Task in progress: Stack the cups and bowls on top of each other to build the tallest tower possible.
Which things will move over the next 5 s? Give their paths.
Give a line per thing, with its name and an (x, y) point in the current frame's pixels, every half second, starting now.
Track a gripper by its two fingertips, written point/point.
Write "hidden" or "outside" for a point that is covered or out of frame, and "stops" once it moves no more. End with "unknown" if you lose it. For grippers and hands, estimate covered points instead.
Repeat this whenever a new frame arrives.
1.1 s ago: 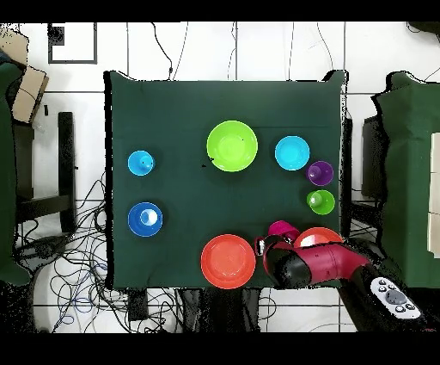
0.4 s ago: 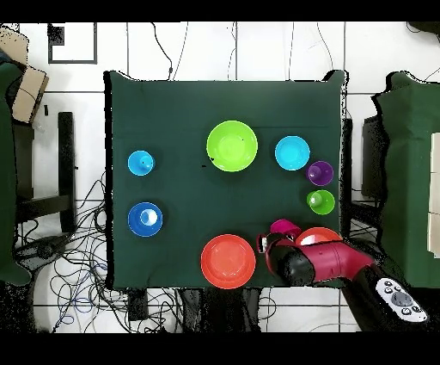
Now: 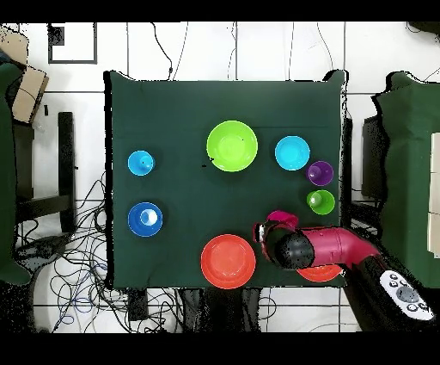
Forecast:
small magenta bowl: (283, 228) hidden hidden (229, 161) (230, 149) (232, 145) (230, 146) stops
gripper: (266, 227)/(266, 227) (248, 210)/(248, 210) (226, 183)/(226, 183) (214, 164)/(214, 164) (215, 146)/(215, 146) (217, 147)/(217, 147) (215, 148)/(215, 148) (209, 149)/(222, 150) (210, 150)/(224, 152) (213, 153)/(226, 154) (204, 156)/(218, 157)

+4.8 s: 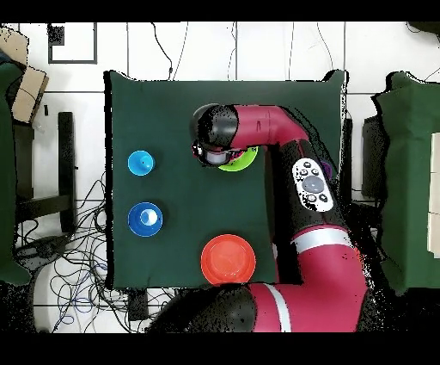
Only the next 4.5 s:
gripper: (210, 154)/(224, 155) (192, 160)/(205, 161) (183, 174)/(196, 175) (184, 180)/(197, 181) (173, 171)/(187, 173) (162, 150)/(177, 153) (165, 146)/(179, 149) (161, 146)/(175, 149) (153, 152)/(166, 156) (148, 157)/(162, 161)

